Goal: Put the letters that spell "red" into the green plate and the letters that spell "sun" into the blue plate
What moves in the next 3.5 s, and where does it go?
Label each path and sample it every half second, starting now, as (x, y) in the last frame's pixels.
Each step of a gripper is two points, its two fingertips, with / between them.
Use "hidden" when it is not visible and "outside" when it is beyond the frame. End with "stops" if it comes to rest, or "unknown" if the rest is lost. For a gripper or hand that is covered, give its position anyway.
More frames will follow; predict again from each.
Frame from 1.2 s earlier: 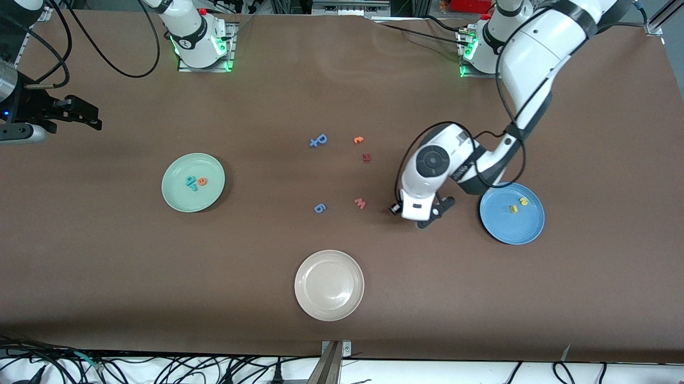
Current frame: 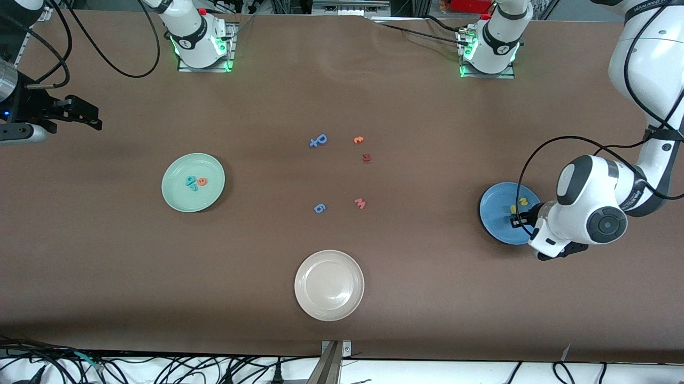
robot's left gripper: (514, 217)/(529, 213) (517, 221)/(547, 213) (552, 219)/(585, 218) (580, 190)/(617, 189) (596, 151)/(639, 149) (592, 144)/(637, 142) (588, 142)/(632, 141) (586, 144)/(629, 143)

